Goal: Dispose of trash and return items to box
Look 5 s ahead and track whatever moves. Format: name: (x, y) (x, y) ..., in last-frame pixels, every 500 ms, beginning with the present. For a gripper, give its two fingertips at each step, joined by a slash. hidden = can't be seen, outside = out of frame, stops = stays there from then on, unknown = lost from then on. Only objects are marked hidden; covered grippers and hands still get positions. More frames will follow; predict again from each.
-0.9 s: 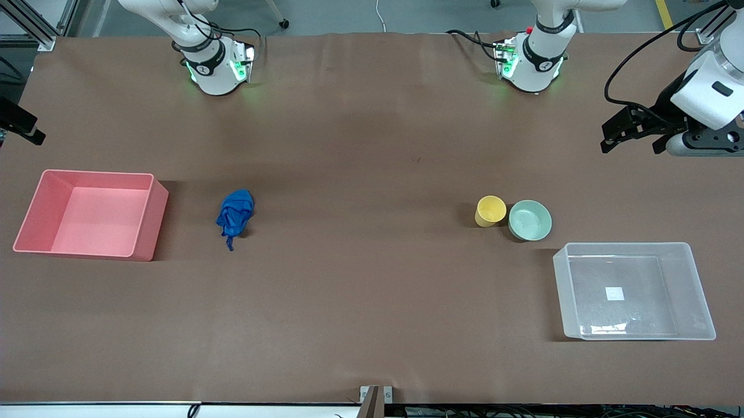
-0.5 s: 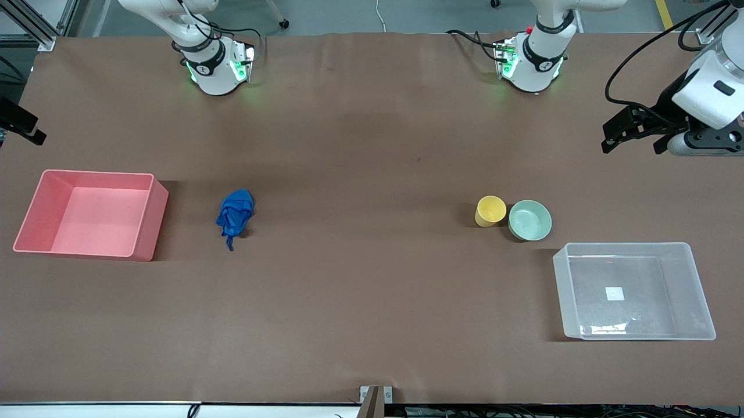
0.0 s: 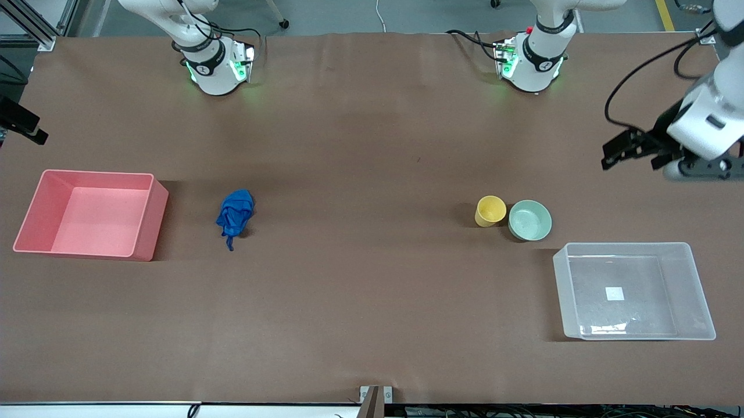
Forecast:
crumpled blue cloth: (236, 216) (236, 216) (236, 216) (236, 216) (236, 215) (217, 213) (167, 211) (118, 209) (119, 215) stops
green bowl: (530, 221) (530, 221) (530, 221) (527, 221) (526, 216) (568, 223) (586, 252) (603, 281) (609, 291) stops
robot's left gripper: (605, 167)/(650, 167) (574, 208)/(611, 208) (540, 222)/(571, 222) (530, 225)/(549, 226) (541, 221)/(543, 221) (601, 230)/(603, 230) (628, 278)/(629, 278) (628, 292)/(629, 292) (636, 296)/(658, 297) (610, 242)/(647, 247) (534, 198)/(566, 206)
robot's right gripper: outside/(44, 140) (81, 170)/(125, 171) (189, 208)/(223, 205) (218, 223)/(247, 222) (224, 221)/(244, 220) (221, 218)/(226, 218) (124, 218)/(131, 219) (87, 215)/(92, 215) (98, 217)/(116, 217) (65, 217)/(101, 220) (72, 192)/(112, 201)

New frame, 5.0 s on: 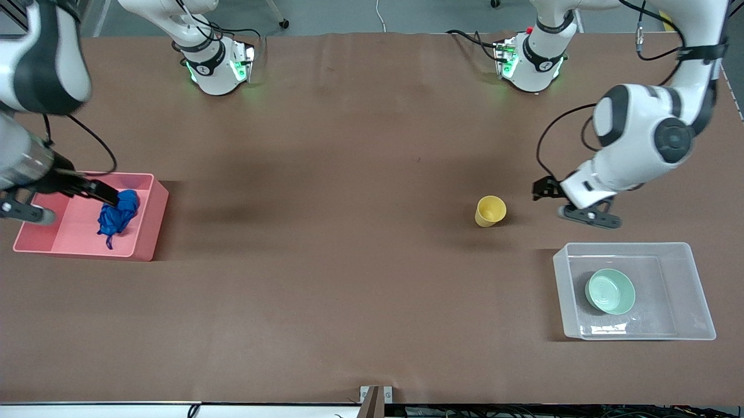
yellow cup: (491, 211) (490, 211) (490, 211) (502, 218) (578, 238) (623, 266) (623, 283) stops
robot's left gripper: (535, 198)/(567, 206) (498, 205)/(527, 214) (492, 213)/(504, 217) (504, 224)/(505, 225) (585, 245)/(587, 245) (642, 274)/(644, 274) (631, 285)/(638, 285) (647, 291)/(681, 294) (656, 241)/(700, 246) (667, 179)/(717, 185) (685, 156)/(740, 159)
robot's right gripper: (73, 192)/(113, 201) outside/(41, 141) (7, 138)/(55, 145) outside/(46, 141) outside/(38, 140) outside/(45, 142) outside/(40, 142) stops

